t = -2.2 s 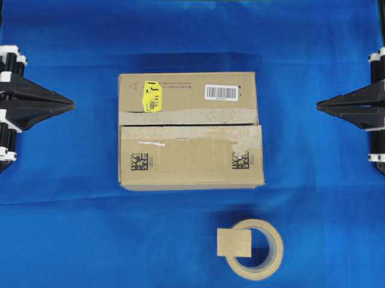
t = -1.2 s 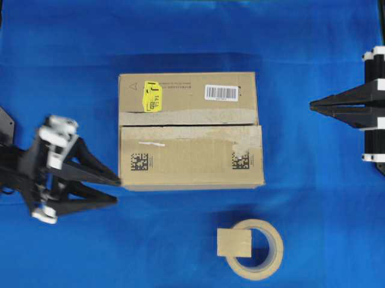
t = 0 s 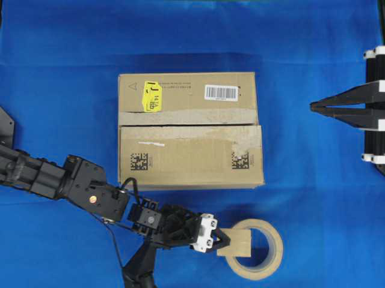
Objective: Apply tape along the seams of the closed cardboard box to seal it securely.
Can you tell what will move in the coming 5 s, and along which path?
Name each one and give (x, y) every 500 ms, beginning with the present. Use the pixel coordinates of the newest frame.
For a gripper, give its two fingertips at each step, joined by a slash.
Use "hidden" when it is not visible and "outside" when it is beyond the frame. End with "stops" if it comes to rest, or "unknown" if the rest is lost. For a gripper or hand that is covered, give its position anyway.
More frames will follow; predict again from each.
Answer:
beige tape piece: (234, 242) (230, 243) (227, 243) (227, 234) (215, 186) (203, 138) (196, 127) (191, 127) stops
robot's left gripper: (231, 246)/(210, 243) (221, 243)/(219, 243) (219, 244)/(217, 244) (218, 237)/(216, 237) (202, 165)/(200, 166) (196, 129)/(194, 130) (180, 131)/(178, 132) (178, 130)/(176, 131) stops
robot's right gripper: (319, 112)/(318, 106) (316, 113)/(316, 107) (314, 114)/(313, 108) (313, 114)/(313, 108) (313, 115)/(312, 109) (306, 117)/(306, 111) (302, 118)/(302, 113) (293, 121)/(292, 115) (260, 117)/(260, 111) (216, 134)/(216, 97) (190, 134)/(191, 104)

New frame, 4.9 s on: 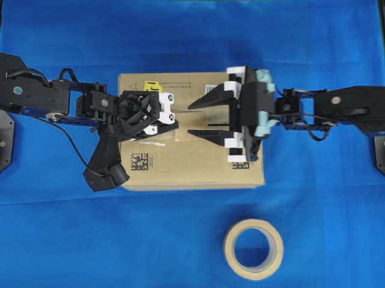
robot's left gripper: (178, 129)/(176, 129) (177, 129)/(175, 129) (176, 129)/(174, 130) (176, 129)/(174, 130) (190, 121)/(171, 128) (190, 121)/(167, 128) (186, 122)/(160, 129) (182, 120)/(157, 129) (187, 110)/(176, 141) (179, 124)/(179, 126) (181, 118)/(181, 120)
robot's right gripper: (191, 134)/(192, 104) (189, 130)/(190, 108) (192, 133)/(192, 116) (190, 133)/(191, 117) (190, 134)/(191, 117) (191, 134)/(191, 117) (191, 134)/(192, 117) (191, 134)/(192, 117) (190, 133)/(191, 117) (190, 133)/(191, 117) (190, 125)/(190, 120)

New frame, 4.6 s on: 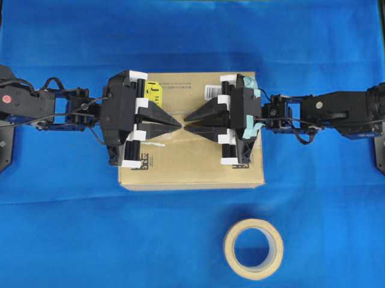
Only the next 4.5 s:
robot's left gripper: (180, 124)/(180, 126) (181, 117)/(181, 119) (183, 118)/(183, 121) (173, 121)/(173, 123) (177, 126)/(176, 129) (185, 133)/(185, 136) (186, 136)/(186, 138) (172, 145)/(172, 148) (139, 143)/(139, 145) (81, 130)/(80, 133)
robot's right gripper: (190, 133)/(191, 117) (190, 124)/(190, 120) (190, 121)/(190, 117) (202, 118)/(203, 113) (208, 115)/(209, 110) (194, 130)/(194, 125) (191, 137)/(191, 133) (204, 145)/(204, 141) (236, 143)/(236, 138) (294, 137)/(293, 132)

